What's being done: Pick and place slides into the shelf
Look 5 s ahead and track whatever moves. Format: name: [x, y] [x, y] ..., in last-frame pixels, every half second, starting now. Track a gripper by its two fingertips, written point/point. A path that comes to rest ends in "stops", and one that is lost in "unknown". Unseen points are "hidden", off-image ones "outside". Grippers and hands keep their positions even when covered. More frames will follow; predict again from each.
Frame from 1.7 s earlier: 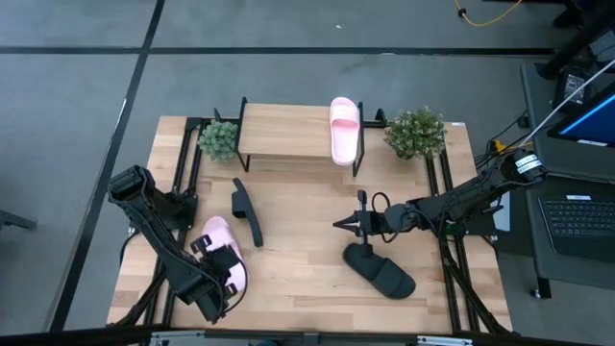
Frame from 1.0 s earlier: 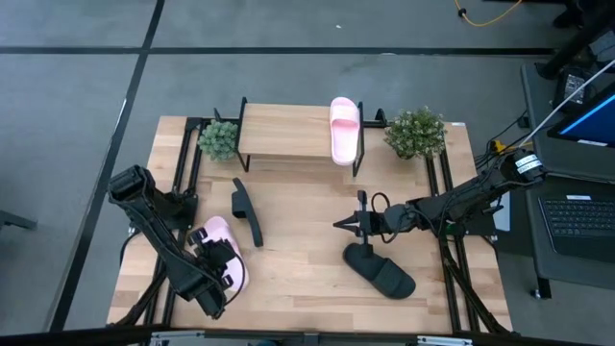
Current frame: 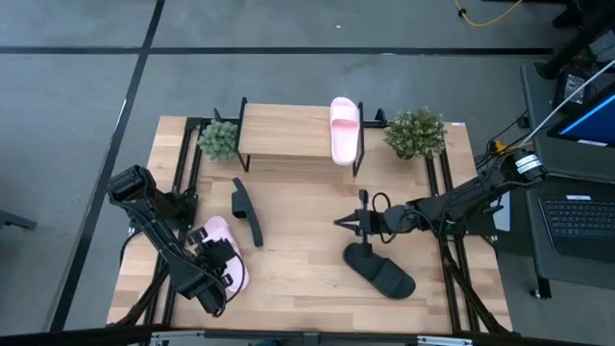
pink slide sandal: [227, 255] [225, 254] [224, 254] [224, 253] [224, 253] [222, 263] [223, 268] [240, 257] [257, 238] [273, 208] [289, 178]
robot's left gripper: [218, 248]/[221, 254] [217, 247]/[221, 253] [215, 243]/[218, 249] [213, 242]/[217, 248] [215, 243]/[215, 243] [213, 250]/[213, 250] [216, 249]/[216, 249] [230, 240]/[230, 240] [251, 215]/[251, 215] [267, 183]/[267, 183] [282, 153]/[282, 153]

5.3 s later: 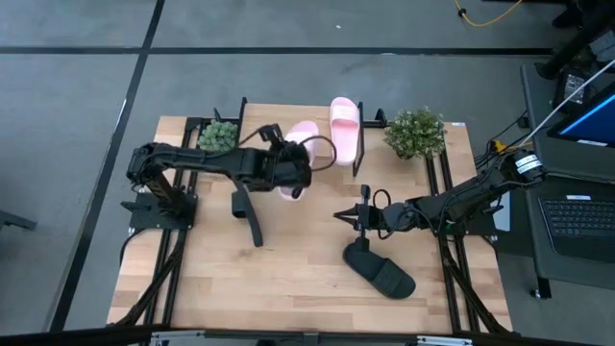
pink slide sandal: [299, 161] [304, 136] [307, 127] [314, 122] [314, 124] [314, 125] stops
robot's left gripper: [293, 142]/[293, 142] [299, 122]/[299, 123] [300, 108]/[300, 108] [308, 102]/[308, 102] [307, 105]/[307, 105] [308, 110]/[308, 110] [310, 112]/[310, 112] stops

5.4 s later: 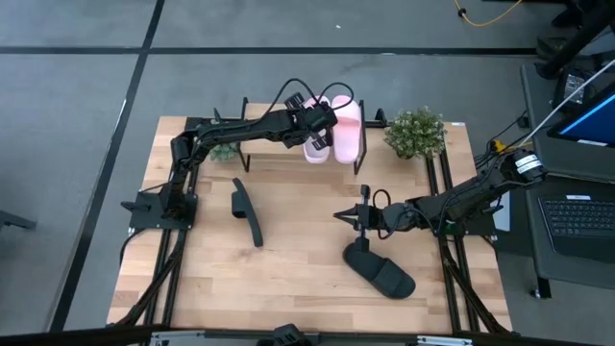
robot's left gripper: [315, 116]/[315, 116] [316, 114]/[318, 118] [316, 116]/[320, 122] [317, 114]/[320, 121] [305, 125]/[306, 127] [302, 137]/[302, 137] [302, 145]/[302, 145] [305, 149]/[305, 149] [305, 149]/[305, 149] [296, 149]/[296, 149] [287, 133]/[287, 133]

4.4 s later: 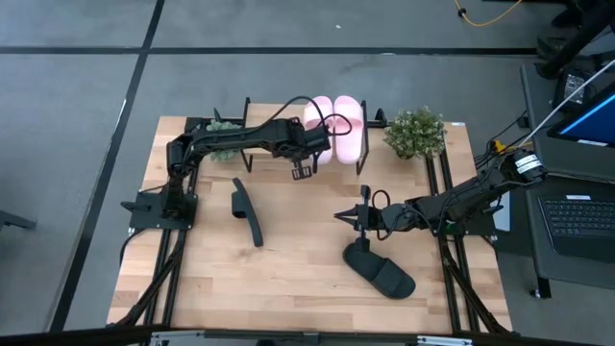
robot's left gripper: [300, 150]/[300, 150] [290, 136]/[290, 136] [271, 144]/[271, 144] [262, 163]/[262, 163] [261, 183]/[261, 183] [263, 196]/[263, 196] stops
robot's right gripper: [334, 217]/[335, 216] [334, 217]/[335, 216] [335, 217]/[335, 216] [335, 217]/[335, 216] [335, 217]/[335, 216] [335, 217]/[335, 216] [334, 218]/[334, 217] [332, 222]/[332, 222] [362, 240]/[362, 239] [383, 268]/[383, 268] [392, 294]/[392, 294]

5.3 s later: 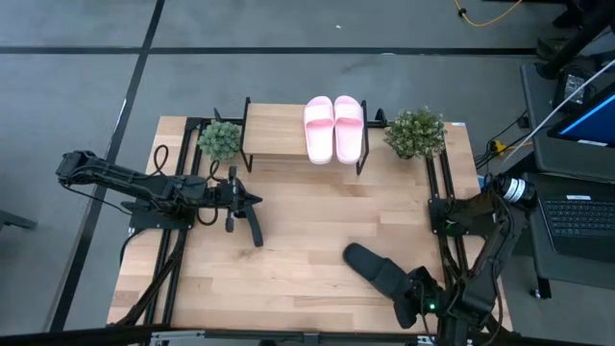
black slide sandal: [380, 271] [380, 271] [380, 271] [379, 271] [378, 271] [378, 270] [369, 265] [356, 257] [350, 249] [343, 242] [339, 240]
robot's right gripper: [392, 298]/[392, 298] [389, 297]/[389, 297] [392, 303]/[394, 302] [385, 297]/[394, 293] [387, 299]/[396, 296] [384, 291]/[393, 287] [380, 284]/[389, 279] [376, 267]/[376, 267] [373, 259]/[373, 259] [367, 252]/[367, 252] [358, 243]/[358, 243]

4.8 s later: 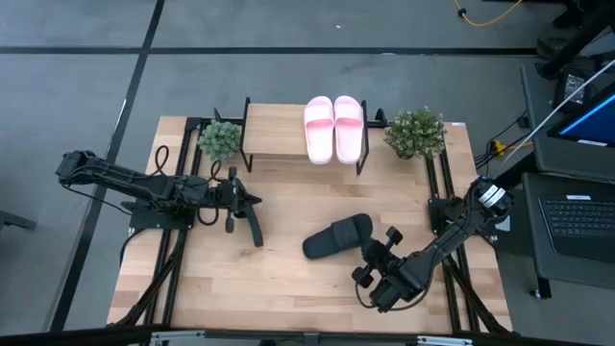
robot's right gripper: [361, 244]/[361, 244] [358, 241]/[358, 241] [358, 258]/[358, 258] [358, 261]/[358, 261] [357, 265]/[358, 265] [356, 258]/[357, 257] [354, 256]/[360, 252] [355, 256]/[365, 251] [353, 254]/[363, 250] [348, 260]/[358, 256] [346, 258]/[354, 253]

